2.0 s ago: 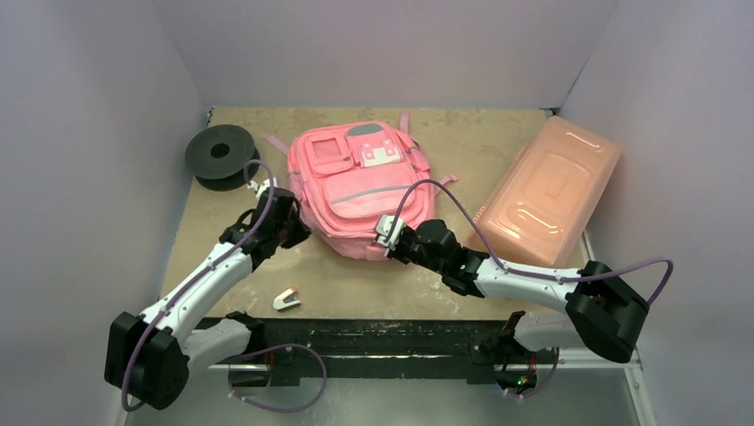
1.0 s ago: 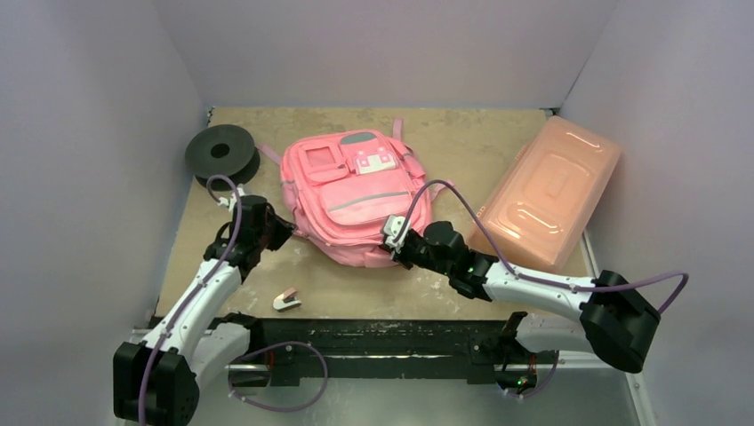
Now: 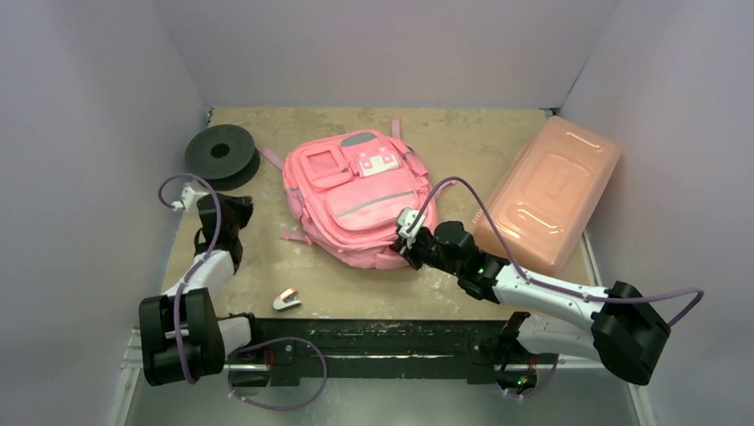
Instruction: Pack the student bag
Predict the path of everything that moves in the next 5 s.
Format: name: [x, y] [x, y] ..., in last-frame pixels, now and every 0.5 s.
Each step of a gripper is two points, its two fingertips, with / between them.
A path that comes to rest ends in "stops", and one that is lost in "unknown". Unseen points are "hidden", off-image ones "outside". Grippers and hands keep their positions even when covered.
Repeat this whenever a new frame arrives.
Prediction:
pink backpack: [358, 198] [358, 201] [363, 203] [373, 203] [378, 204] [378, 205] [376, 206] [374, 206] stops
robot's left gripper: [250, 198]/[250, 198] [274, 212]/[283, 197] [321, 243]/[334, 235] [301, 220]/[314, 210] [304, 228]/[320, 217] [330, 249]/[343, 241] [350, 255]/[363, 257] [362, 257]/[374, 262] [365, 259]/[374, 264] [368, 257]/[368, 257] [360, 258]/[360, 258]
robot's right gripper: [390, 245]/[390, 245] [366, 283]/[377, 250] [376, 204]/[405, 193] [343, 258]/[366, 241] [383, 241]/[402, 226] [392, 249]/[392, 249] [367, 260]/[368, 260] [365, 261]/[366, 261] [366, 260]/[366, 260] [366, 253]/[374, 259] [377, 237]/[392, 246]

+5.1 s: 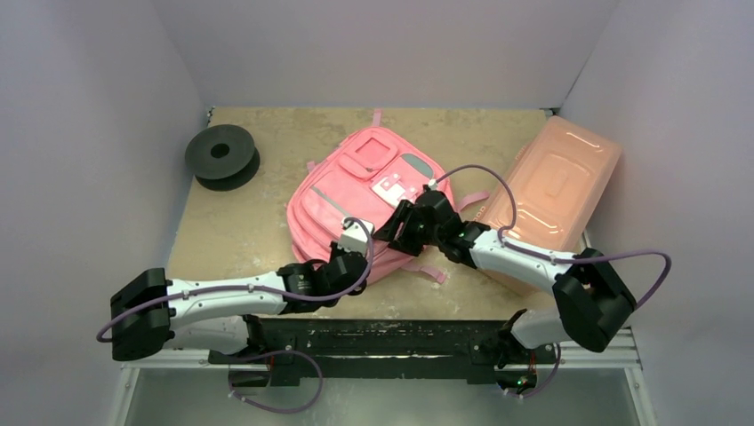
robot's left gripper: [360, 257]/[360, 257] [366, 260]/[366, 260] [362, 259]/[362, 259] [302, 231]/[302, 231] [304, 206]/[304, 206] [311, 211]/[311, 211] [320, 224]/[320, 224] [321, 217]/[321, 217] [316, 218]/[316, 218] [311, 204]/[311, 204] [281, 225]/[305, 213]
robot's right gripper: [374, 236]/[388, 245] [368, 234]/[388, 245] [376, 237]/[376, 237] [388, 233]/[388, 233] [394, 224]/[395, 224] [395, 224]/[411, 220] [393, 225]/[416, 215] [344, 244]/[361, 221] [358, 220]/[358, 220] [370, 219]/[371, 219] [347, 241]/[366, 220]

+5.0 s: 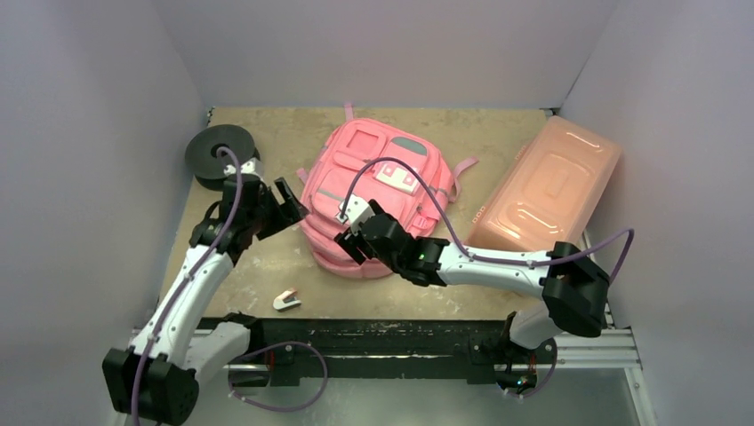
small pink and white stapler: [286, 300] [286, 300] [286, 300] [286, 300] [287, 297] [293, 292] [292, 276] [305, 256] [327, 234] [333, 229] [342, 225]
robot's left gripper: [283, 223]/[306, 212] [271, 291]/[294, 266] [279, 307]/[290, 273] [285, 315]/[293, 281] [282, 306]/[286, 285] [288, 300]/[292, 287] [283, 276]/[288, 269] [304, 254]/[310, 248] [327, 228]/[331, 224] [333, 223]/[336, 219] [343, 223]/[346, 219]
robot's right gripper: [348, 241]/[367, 220] [340, 243]/[360, 222] [343, 245]/[363, 225] [346, 248]/[366, 227] [346, 247]/[366, 226] [346, 247]/[366, 226] [345, 231]/[363, 213] [354, 220]/[354, 220] [357, 215]/[358, 213] [360, 212]/[366, 204] [360, 207]/[360, 207]

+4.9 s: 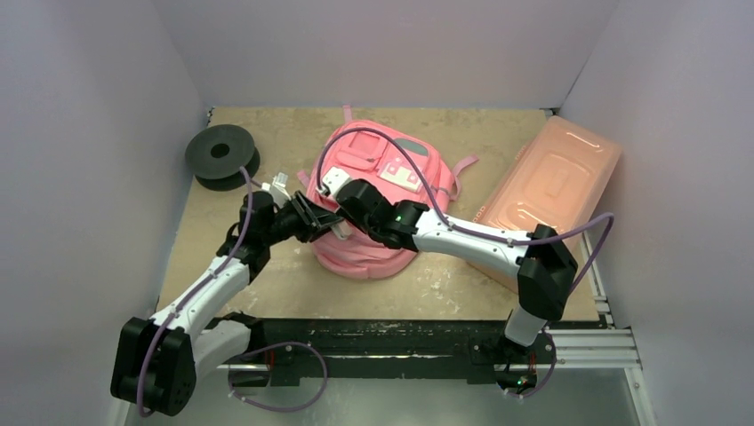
pink backpack: [377, 198] [377, 198] [379, 197] [378, 199] [376, 199] [379, 197] [395, 190] [403, 184] [360, 178] [346, 177] [346, 177]
small pink and white stapler: [341, 227] [351, 213] [357, 213] hidden hidden hidden hidden hidden hidden hidden hidden
robot's left gripper: [339, 222]/[342, 218] [350, 208]/[353, 201] [339, 228]/[344, 196] [298, 226]/[314, 206] [279, 233]/[295, 217] [263, 235]/[286, 222] [299, 218]/[313, 202] [343, 184]/[353, 176] [328, 208]/[328, 208] [335, 218]/[335, 218] [334, 218]/[334, 218]
robot's right gripper: [362, 208]/[362, 208] [358, 203]/[358, 203] [358, 197]/[358, 197] [346, 245]/[359, 230] [305, 188]/[320, 181] [297, 215]/[309, 215] [344, 217]/[356, 217] [357, 217]/[367, 214] [358, 225]/[368, 221] [350, 235]/[360, 231] [348, 227]/[356, 224]

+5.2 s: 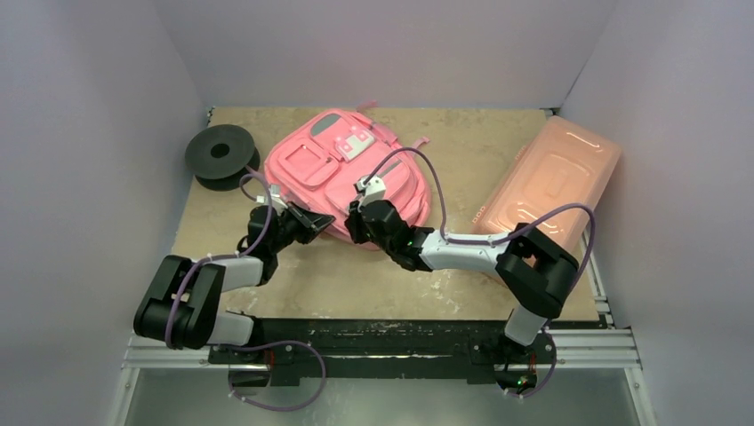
pink backpack: [346, 178] [349, 184] [343, 193] [341, 193] [341, 193] [341, 194] [336, 200] [332, 212] [334, 217] stops
robot's left gripper: [334, 219]/[334, 219] [335, 221]/[335, 221] [316, 230]/[317, 229] [325, 243]/[334, 231] [338, 241]/[344, 228] [345, 235]/[346, 231] [324, 234]/[324, 234] [299, 255]/[309, 246] [333, 236]/[352, 251] [372, 220]/[386, 237] [375, 231]/[375, 231]
robot's right gripper: [346, 221]/[349, 221] [369, 227]/[369, 227] [412, 220]/[412, 220] [374, 237]/[387, 228] [353, 245]/[361, 237] [357, 240]/[357, 240] [394, 221]/[394, 221] [393, 221]/[393, 221] [389, 228]/[389, 228] stops

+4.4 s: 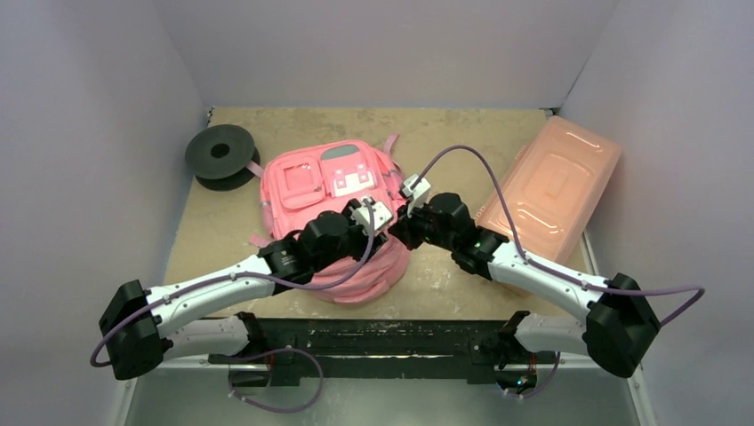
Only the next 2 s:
pink backpack: [333, 219] [333, 221] [323, 221] stops
robot's left gripper: [369, 220]/[383, 238] [376, 230]/[377, 231] [357, 237]/[357, 237] [340, 239]/[367, 253] [257, 192]/[294, 202]
robot's right gripper: [388, 230]/[388, 230] [387, 233]/[387, 233] [373, 223]/[373, 223] [383, 208]/[408, 197] [429, 172]/[468, 161]

